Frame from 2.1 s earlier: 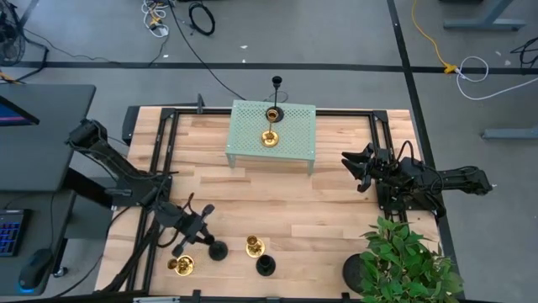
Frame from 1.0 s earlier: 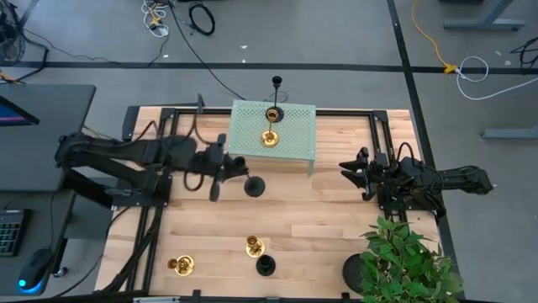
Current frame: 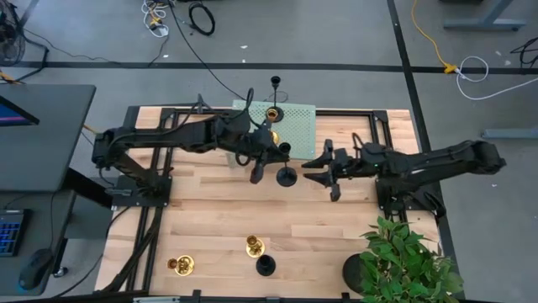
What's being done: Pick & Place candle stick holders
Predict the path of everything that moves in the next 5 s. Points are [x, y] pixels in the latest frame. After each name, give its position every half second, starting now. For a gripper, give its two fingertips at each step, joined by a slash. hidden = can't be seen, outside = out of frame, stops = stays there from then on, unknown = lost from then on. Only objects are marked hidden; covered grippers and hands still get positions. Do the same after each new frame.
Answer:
black candlestick holder: [286, 167] [285, 166] [283, 167] [284, 167] [284, 167] [293, 150] [300, 124] [302, 107] stops
robot's left gripper: [289, 159]/[289, 159] [289, 158]/[289, 159] [287, 160]/[287, 160] [287, 160]/[287, 161] [287, 160]/[287, 161] [285, 157]/[284, 163] [274, 173]/[272, 179] [271, 191]/[269, 198] stops
robot's right gripper: [301, 175]/[301, 167] [284, 175]/[284, 166] [288, 170]/[288, 162] [279, 169]/[279, 160] [278, 164]/[278, 164] [288, 149]/[288, 149] [297, 115]/[298, 115] [297, 102]/[298, 101] stops

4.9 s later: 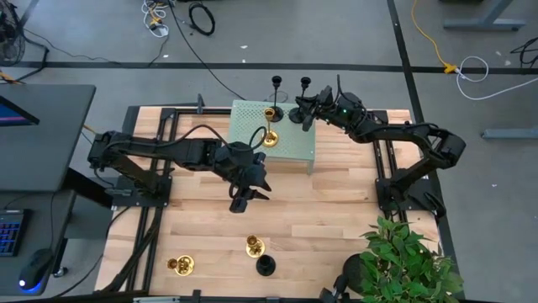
robot's left gripper: [271, 192]/[268, 198] [271, 192]/[268, 198] [270, 192]/[268, 199] [262, 205]/[259, 210] [248, 224]/[244, 229] [248, 232]/[245, 238] [251, 240]/[249, 246] [254, 243]/[251, 249] [256, 243]/[253, 249] [259, 247]/[256, 252] [261, 241]/[261, 241]
robot's right gripper: [295, 99]/[296, 98] [303, 100]/[305, 97] [312, 121]/[314, 115] [313, 170]/[311, 163] [315, 201]/[311, 194] [317, 211]/[314, 204] stops

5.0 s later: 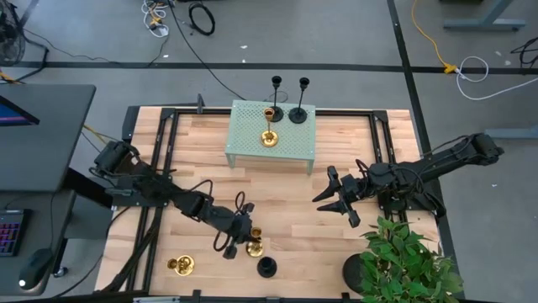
gold candlestick holder: [255, 242] [261, 210] [269, 191] [277, 172] [276, 172] [275, 171] [278, 167] [280, 161] [296, 149] [311, 136] [306, 134]
robot's left gripper: [261, 241]/[261, 241] [266, 206]/[266, 206] [279, 172]/[279, 172] [282, 167]/[282, 167] [282, 167]/[282, 167] [281, 167]/[281, 168] [280, 162]/[280, 163] [275, 156]/[276, 159] [263, 143]/[264, 154] stops
robot's right gripper: [316, 210]/[313, 202] [309, 196]/[308, 188] [297, 180]/[298, 172] [281, 175]/[282, 168] [271, 174]/[272, 167] [271, 167]/[271, 167] [275, 162]/[275, 162] [276, 160]/[276, 160] [295, 147]/[295, 147] [309, 131]/[309, 131] [300, 128]/[300, 128]

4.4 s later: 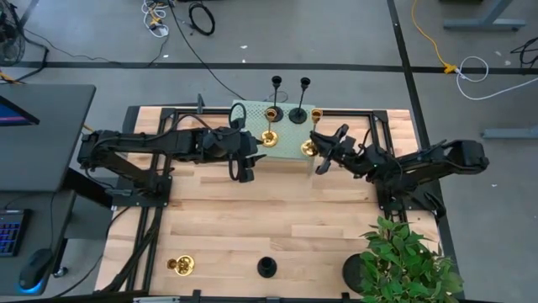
gold candlestick holder: [312, 136] [307, 135] [302, 133] stops
robot's left gripper: [263, 143]/[265, 154] [263, 144]/[265, 154] [262, 145]/[264, 155] [262, 145]/[263, 155] [262, 145]/[263, 155] [262, 145]/[263, 155] [261, 145]/[263, 155] [260, 146]/[262, 156] [251, 181]/[250, 191] [225, 204]/[222, 214] [199, 229]/[192, 237]
robot's right gripper: [309, 134]/[309, 134] [303, 129]/[303, 129] [295, 130]/[295, 130] [295, 130]/[295, 130] [294, 130]/[294, 130] [293, 132]/[295, 128] [293, 133]/[296, 128] [311, 139]/[314, 133] [318, 176]/[316, 168] [315, 182]/[314, 174] [314, 174]/[313, 167]

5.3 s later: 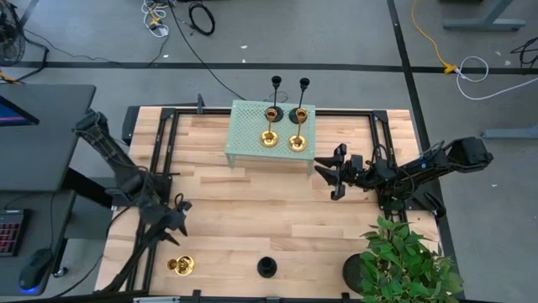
gold candlestick holder: [182, 265] [182, 265] [182, 265] [182, 265] [181, 266] [181, 268] [202, 252] [219, 215] [225, 187] [232, 160] [239, 133]
robot's left gripper: [187, 237]/[180, 245] [179, 251]/[171, 258] [182, 254]/[173, 261] [184, 262]/[175, 269] [187, 267]/[179, 275] [189, 274]/[188, 275] [211, 254]/[211, 254] [226, 214]/[225, 214] [237, 170]/[237, 171] [238, 133]/[238, 134] [251, 126]/[251, 126]

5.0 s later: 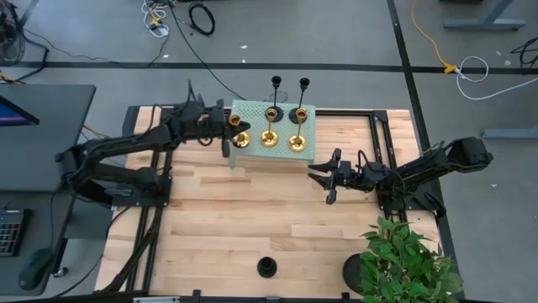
robot's left gripper: [251, 126]/[251, 126] [255, 127]/[256, 128] [255, 124]/[255, 125] [255, 124]/[255, 125] [255, 124]/[255, 124] [255, 124]/[255, 124] [254, 122]/[255, 124] [254, 120]/[255, 124] [251, 114]/[254, 121] stops

